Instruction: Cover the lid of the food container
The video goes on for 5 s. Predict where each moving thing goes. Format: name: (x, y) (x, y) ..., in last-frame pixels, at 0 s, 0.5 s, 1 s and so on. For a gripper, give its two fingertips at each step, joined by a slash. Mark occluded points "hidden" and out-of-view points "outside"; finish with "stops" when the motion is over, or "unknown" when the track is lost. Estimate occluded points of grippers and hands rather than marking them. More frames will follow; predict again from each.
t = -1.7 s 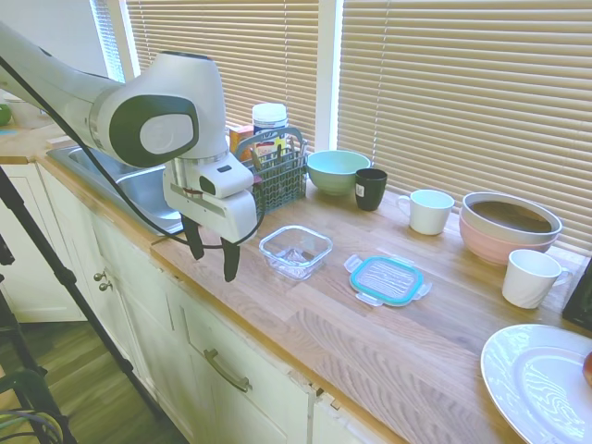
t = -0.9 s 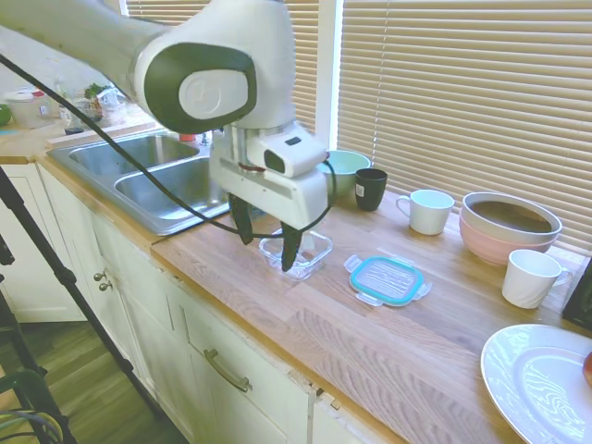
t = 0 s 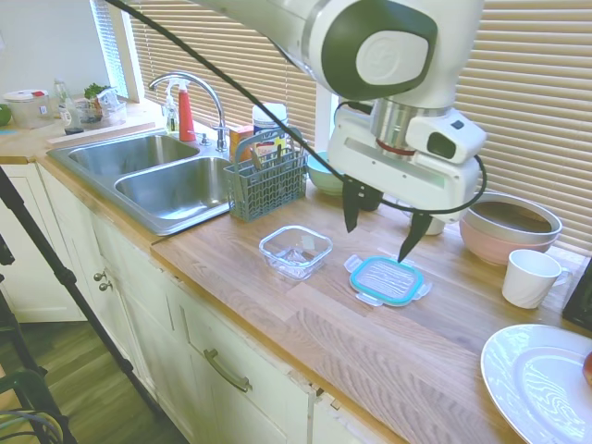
clear lid with teal rim: (387, 280) (387, 280) (387, 280) (387, 280) (387, 280) (387, 280) (383, 279) (379, 277) (377, 275) (372, 273) (371, 271)
gripper: (399, 253)/(356, 228) (450, 264)/(405, 239) (461, 275)/(418, 250) (444, 292)/(406, 266) (439, 294)/(403, 266) (430, 298)/(396, 270) (422, 288)/(389, 261) (421, 287)/(388, 261) (418, 287)/(390, 264) (411, 285)/(396, 273) (404, 280)/(402, 279)

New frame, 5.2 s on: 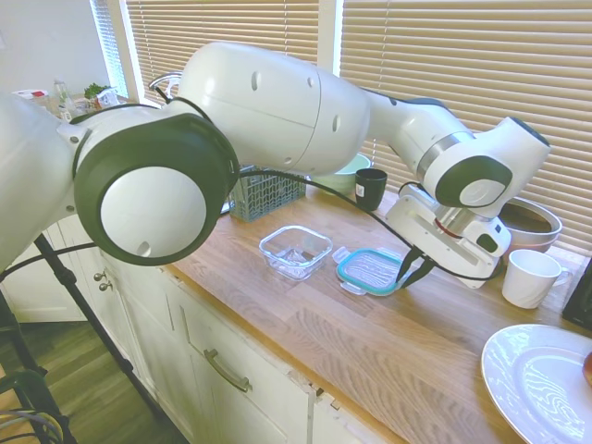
clear lid with teal rim: (371, 271) (378, 264) (372, 262) (347, 260) (329, 255) (322, 247) (326, 235) (324, 228) (316, 229) (307, 233) (297, 237)
gripper: (404, 279)/(403, 279) (412, 263)/(412, 263) (402, 240)/(402, 240) (361, 223)/(361, 223) (331, 224)/(331, 224) (326, 214)/(326, 214) (330, 199)/(330, 199) (327, 193)/(327, 193) (305, 187)/(305, 187) (290, 198)/(290, 198) (272, 211)/(272, 211)

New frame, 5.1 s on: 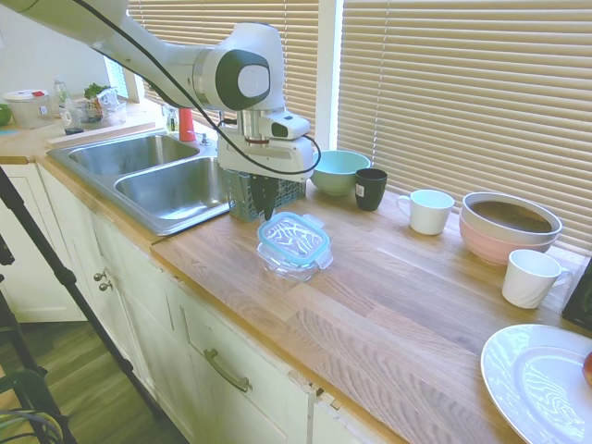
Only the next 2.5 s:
clear lid with teal rim: (294, 238) (304, 245) (315, 249) (323, 251) stops
clear glass food container: (293, 253) (302, 256) (314, 258) (322, 260) (326, 261) (326, 262)
gripper: (270, 214)/(270, 214) (279, 225)/(279, 225) (288, 230)/(288, 230) (298, 230)/(298, 230) (301, 230)/(300, 229) (304, 215)/(290, 211)

